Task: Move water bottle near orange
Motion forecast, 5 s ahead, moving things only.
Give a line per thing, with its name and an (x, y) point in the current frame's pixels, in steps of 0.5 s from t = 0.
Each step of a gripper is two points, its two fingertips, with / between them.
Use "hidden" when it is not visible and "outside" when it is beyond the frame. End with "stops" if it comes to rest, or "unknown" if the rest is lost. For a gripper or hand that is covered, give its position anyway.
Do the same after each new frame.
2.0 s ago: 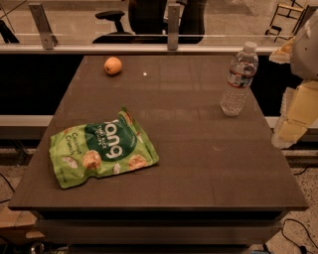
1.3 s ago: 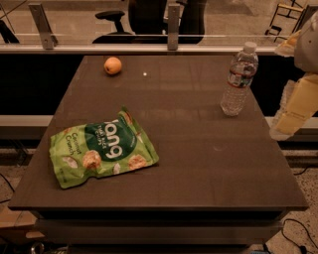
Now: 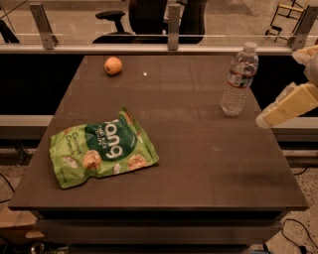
clear plastic water bottle: (239, 80) (239, 80) (239, 80) (239, 80) (239, 80) (239, 80) (239, 80) (238, 78) (237, 75) (234, 69) (227, 54)
robot gripper: (261, 122)/(295, 56) (252, 116)/(289, 57) (244, 110)/(283, 57) (237, 108)/(275, 59) (229, 108)/(266, 64) (224, 105)/(257, 64) (219, 97)/(247, 61) (219, 90)/(243, 60) (219, 84)/(240, 59) (217, 76)/(235, 54) (211, 64)/(226, 39)

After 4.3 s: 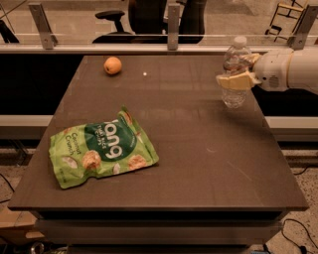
clear plastic water bottle: (237, 73) (229, 59) (222, 44) (214, 32) (206, 25) (200, 26) (189, 29) (180, 29) (170, 28) (160, 28) (150, 29)
robot gripper: (220, 80)/(238, 59) (213, 68)/(229, 44) (206, 56)/(220, 29) (199, 45)/(212, 16) (190, 36)/(205, 8) (184, 37)/(199, 10) (174, 39)/(188, 13) (165, 37)/(179, 13) (156, 36)/(169, 13) (147, 36)/(160, 14) (137, 36)/(150, 16)

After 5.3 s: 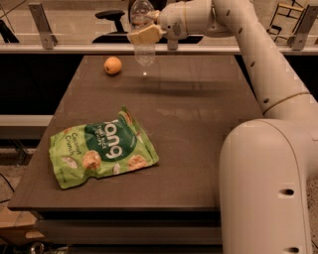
clear plastic water bottle: (143, 30) (141, 34) (139, 38) (138, 41) (140, 43) (141, 45) (141, 47) (140, 49) (138, 49) stops
robot gripper: (131, 37)/(143, 17) (129, 41)/(141, 21) (127, 45)/(139, 24) (127, 48)/(138, 28) (128, 49)/(139, 30) (129, 51)/(140, 32) (129, 53)/(140, 35) (128, 55)/(139, 37) (126, 56)/(137, 38) (123, 58)/(135, 39) (124, 66)/(137, 36)

